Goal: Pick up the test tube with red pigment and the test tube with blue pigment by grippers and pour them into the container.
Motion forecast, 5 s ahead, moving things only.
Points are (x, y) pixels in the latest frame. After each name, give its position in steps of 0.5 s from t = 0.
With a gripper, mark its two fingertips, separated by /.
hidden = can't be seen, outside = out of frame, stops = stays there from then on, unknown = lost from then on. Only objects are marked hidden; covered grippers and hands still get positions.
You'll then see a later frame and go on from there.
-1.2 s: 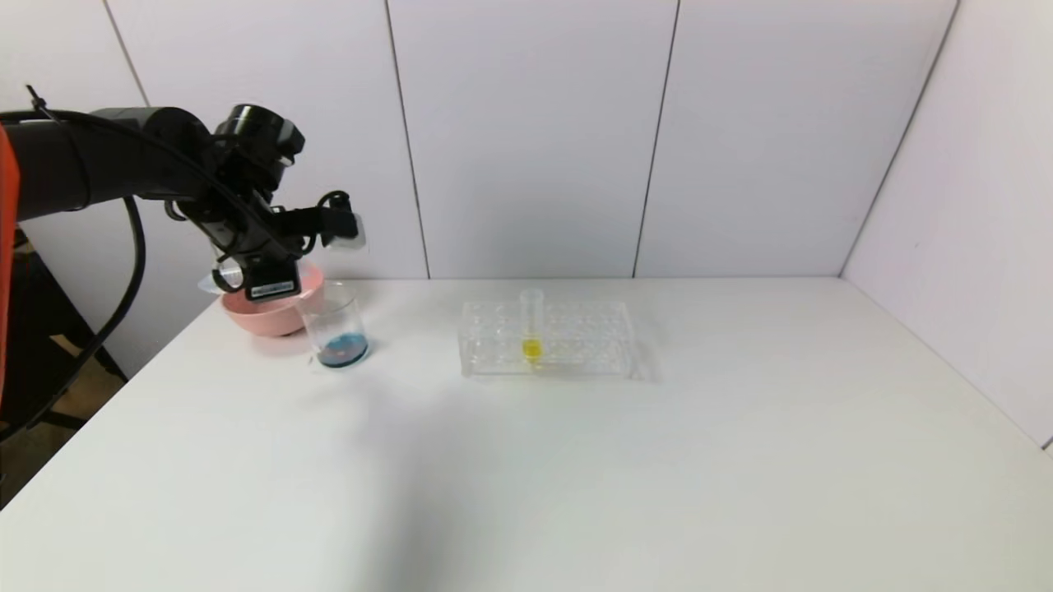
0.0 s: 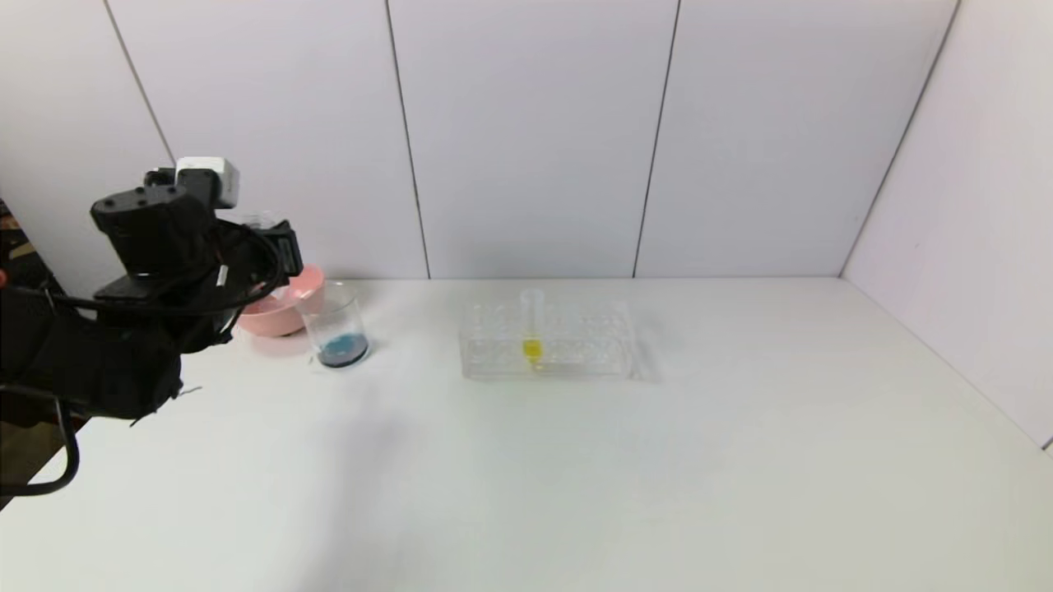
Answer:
clear test tube: (263, 263) (248, 267) (253, 277) (259, 287) stops
robot's left gripper: (263, 228)/(283, 228) (214, 223)/(235, 220) (241, 227)/(258, 225) (248, 237)/(267, 234) (230, 234)/(287, 227) (284, 214)/(347, 209) (264, 234)/(335, 232) (73, 215)/(188, 229) outside outside outside

